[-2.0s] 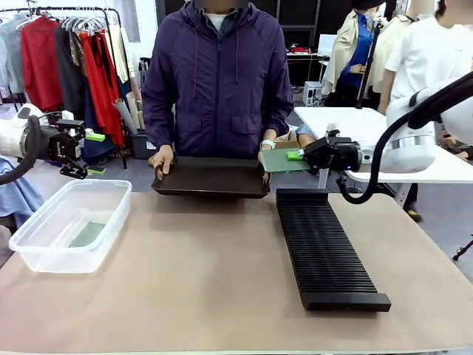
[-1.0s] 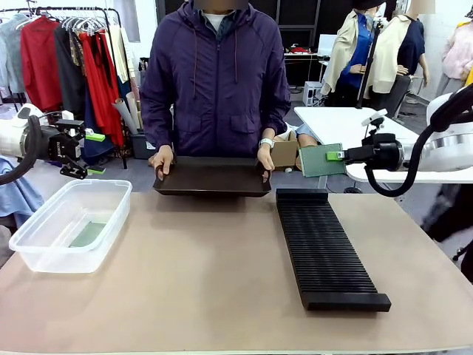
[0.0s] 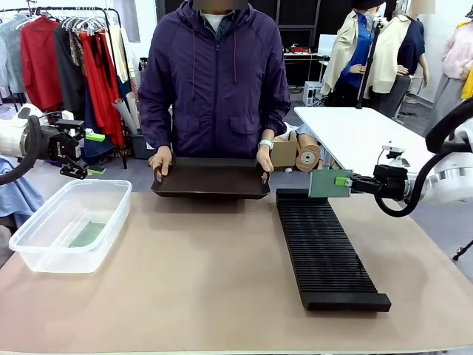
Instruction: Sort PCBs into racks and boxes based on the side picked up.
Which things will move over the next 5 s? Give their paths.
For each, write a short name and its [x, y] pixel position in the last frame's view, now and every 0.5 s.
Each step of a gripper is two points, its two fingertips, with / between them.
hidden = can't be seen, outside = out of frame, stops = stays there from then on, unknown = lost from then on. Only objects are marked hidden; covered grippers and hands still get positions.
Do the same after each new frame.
green circuit board: [330, 183] [328, 196] [326, 205] [325, 208] [325, 208] [324, 210] [321, 212] stops
robot's right gripper: [336, 181]/[337, 181] [335, 195]/[335, 195] [330, 204]/[331, 204] [331, 204]/[331, 205] [331, 205]/[331, 205] [330, 207]/[330, 207] [327, 208]/[328, 208] [326, 210]/[326, 210] [325, 212]/[326, 212] [325, 210]/[327, 213] [323, 205]/[329, 214]

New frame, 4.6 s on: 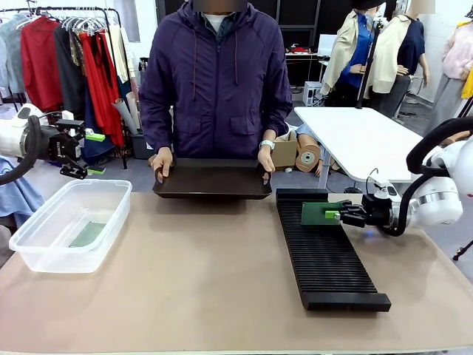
robot's right gripper: [325, 210]/[327, 214] [323, 204]/[330, 214] [323, 204]/[332, 216] [324, 204]/[333, 217] [324, 204]/[333, 217] [324, 204]/[333, 217] [321, 200]/[330, 213] [315, 189]/[325, 202] [317, 180]/[326, 192] [322, 188]/[327, 185] [327, 176]/[330, 156]

